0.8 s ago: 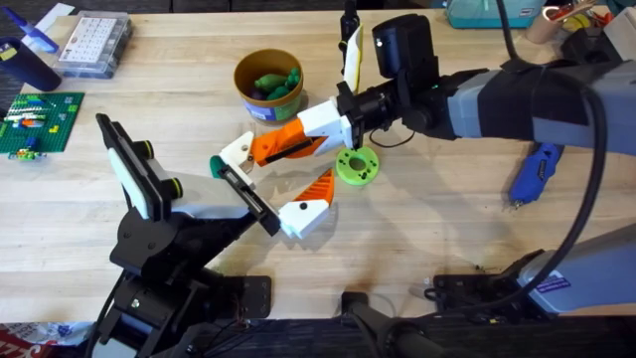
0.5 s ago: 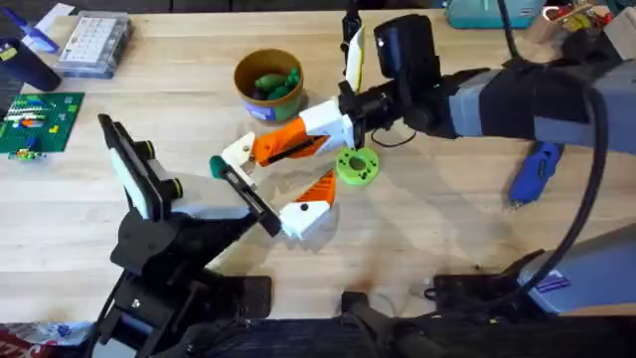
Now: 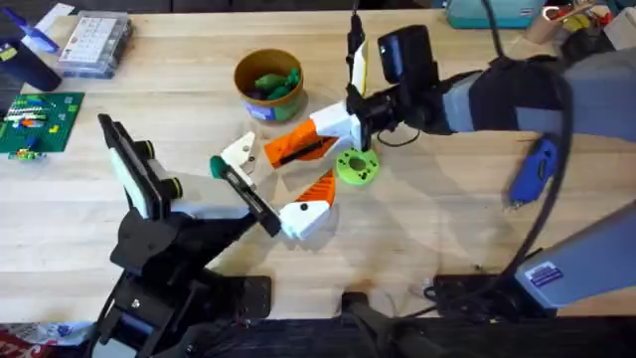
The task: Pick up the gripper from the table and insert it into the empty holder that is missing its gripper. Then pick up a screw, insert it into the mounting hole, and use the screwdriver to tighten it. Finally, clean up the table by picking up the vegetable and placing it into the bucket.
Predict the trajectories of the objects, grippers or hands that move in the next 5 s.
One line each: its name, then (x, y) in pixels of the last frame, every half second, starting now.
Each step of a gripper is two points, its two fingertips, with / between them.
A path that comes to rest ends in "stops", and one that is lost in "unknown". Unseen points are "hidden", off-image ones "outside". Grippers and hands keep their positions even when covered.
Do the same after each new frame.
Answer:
orange gripper finger with black pad: (290, 150) (293, 153) (288, 153) (282, 153) (276, 153) (272, 152) (267, 151) (262, 150) (263, 150) (266, 150) (272, 149)
right gripper: (281, 154)/(287, 160) (285, 157)/(291, 163) (279, 157)/(285, 163) (273, 156)/(279, 164) (266, 156)/(273, 164) (260, 156)/(267, 163) (254, 156)/(261, 163) (247, 156)/(254, 162) (248, 157)/(255, 163) (249, 153)/(258, 163) (253, 135)/(268, 162)

